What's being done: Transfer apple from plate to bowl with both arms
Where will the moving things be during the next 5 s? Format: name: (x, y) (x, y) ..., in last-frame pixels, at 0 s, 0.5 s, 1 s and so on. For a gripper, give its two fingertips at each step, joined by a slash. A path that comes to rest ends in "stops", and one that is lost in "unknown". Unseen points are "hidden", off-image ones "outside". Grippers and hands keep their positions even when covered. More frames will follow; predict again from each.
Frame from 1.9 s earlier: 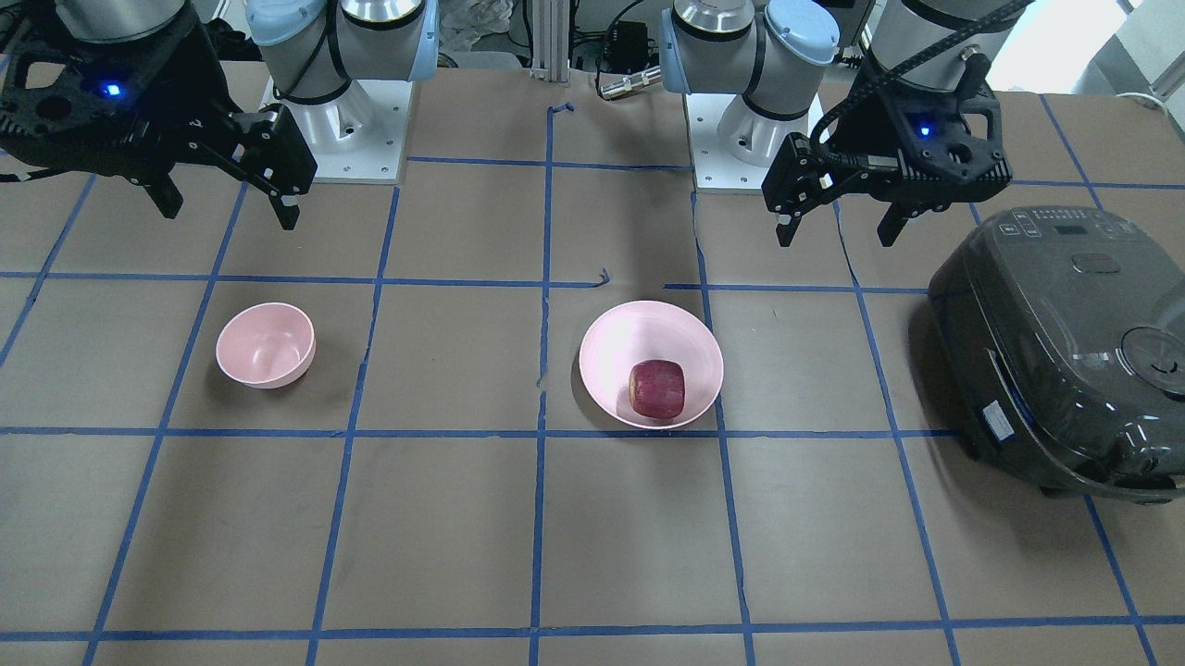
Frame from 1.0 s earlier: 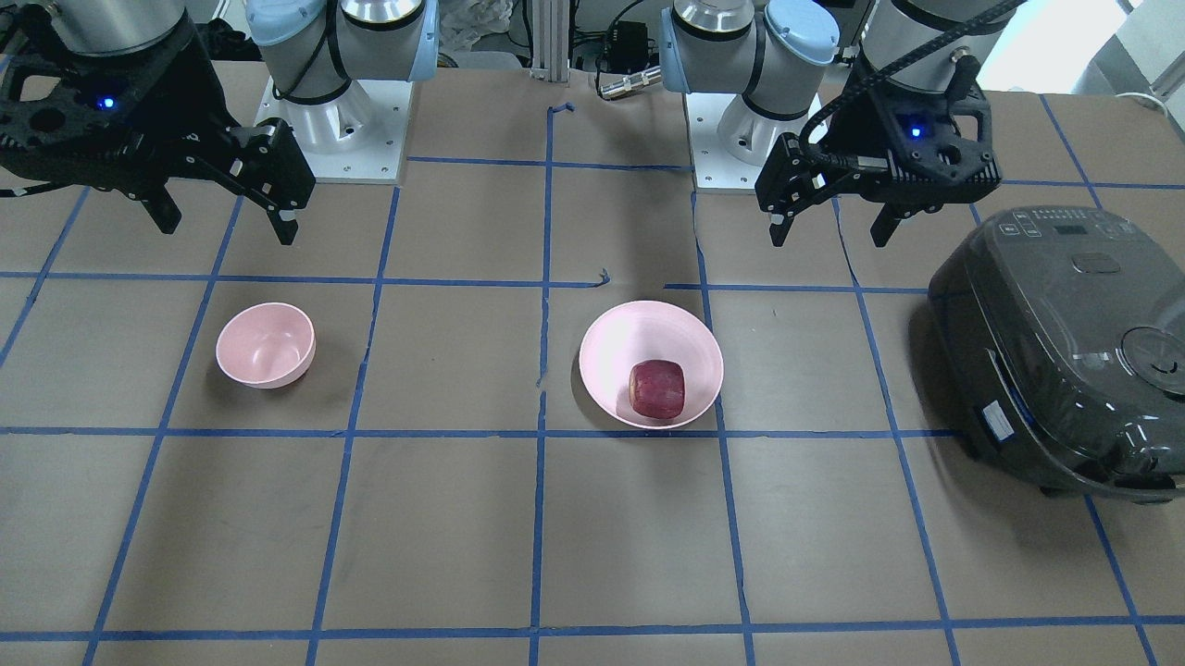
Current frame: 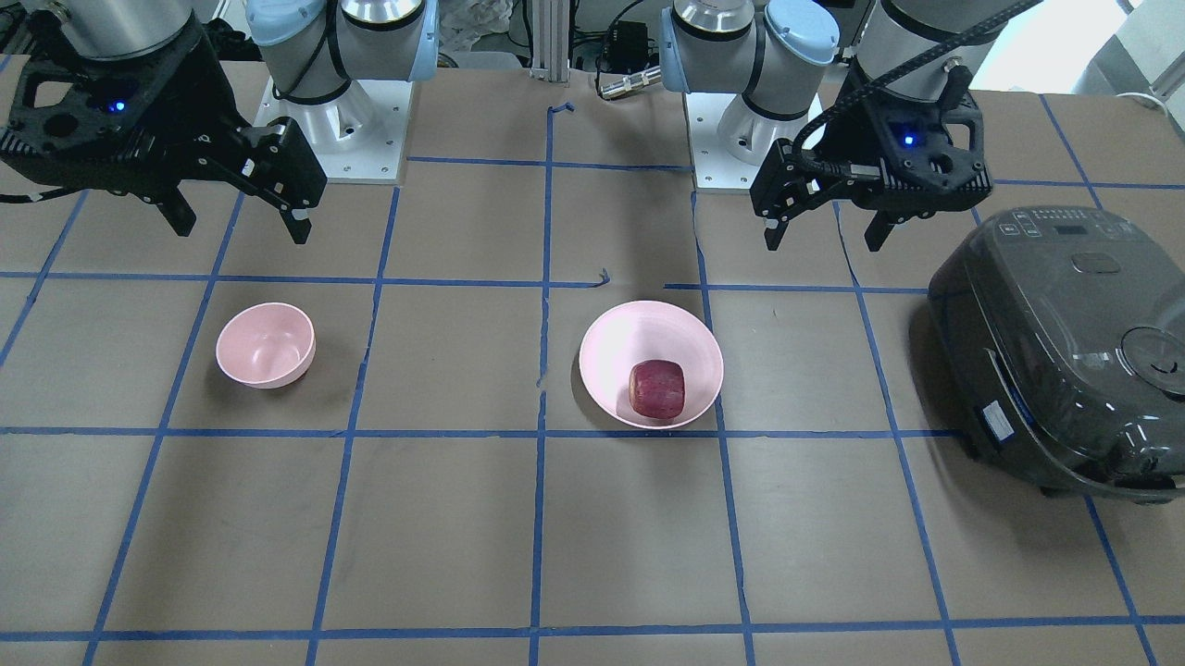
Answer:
small pink bowl: (265, 344) (265, 344) (265, 344) (265, 344) (265, 344) (265, 344) (268, 346) (272, 347) (323, 350) (384, 353) (426, 355)
robot's left gripper: (859, 243)/(769, 243) (849, 247)/(758, 247) (845, 253)/(754, 253) (804, 310)/(722, 311) (727, 355)/(653, 358) (698, 373)/(632, 375) (687, 391)/(622, 393) (684, 393)/(622, 393) (678, 395)/(631, 393) (689, 390)/(637, 388) (683, 374)/(630, 370)
robot's right gripper: (301, 233)/(196, 227) (301, 234)/(196, 228) (292, 241)/(188, 235) (195, 279)/(103, 269) (212, 330)/(139, 323) (265, 345)/(202, 342) (253, 350)/(228, 350) (234, 355)/(231, 355) (262, 367)/(259, 367) (367, 358)/(364, 359) (395, 356)/(392, 357)

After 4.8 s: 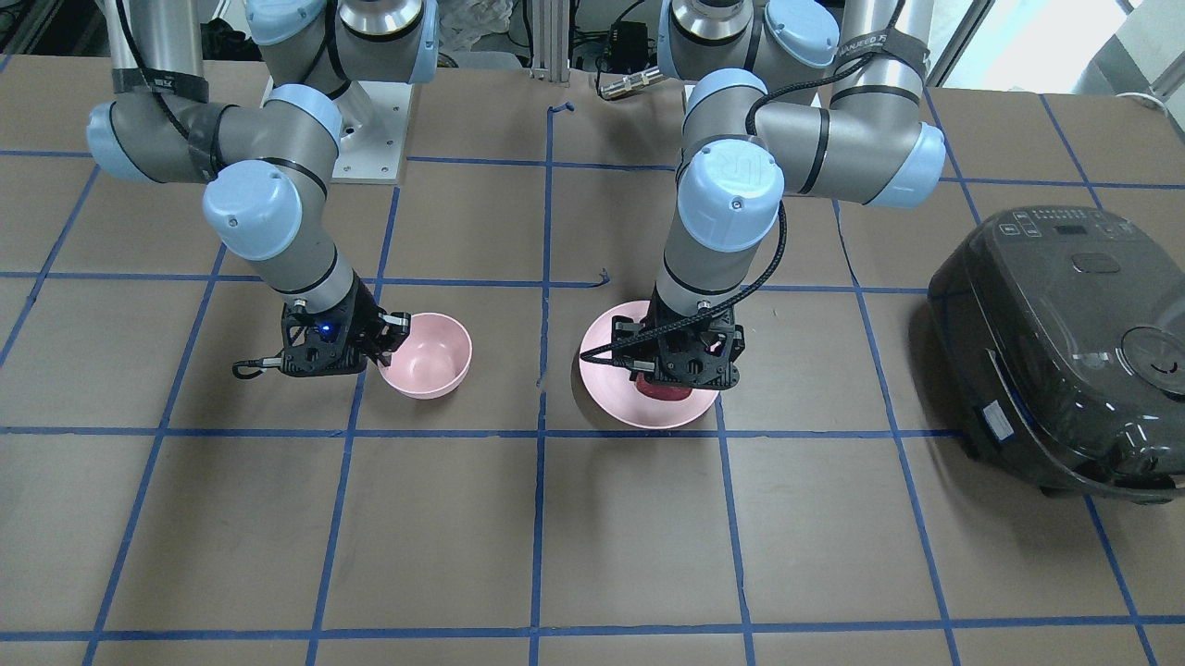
dark red apple: (665, 374) (641, 370) (618, 367) (579, 364) (492, 364) (465, 363) (449, 361) (432, 359) stops
robot's left gripper: (687, 376)/(635, 374) (662, 374)/(610, 370) (628, 368)/(574, 364) (585, 365)/(530, 365) (519, 361)/(466, 369) (469, 352)/(418, 366) (458, 347)/(409, 359) (465, 350)/(416, 363) (484, 345)/(416, 360) (590, 348)/(509, 341) (789, 282)/(702, 273)
robot's right gripper: (389, 357)/(386, 358) (402, 354)/(399, 355) (407, 362)/(363, 367) (353, 354)/(277, 356) (299, 266)/(206, 267) (280, 209)/(178, 209) (274, 200)/(171, 199) stops

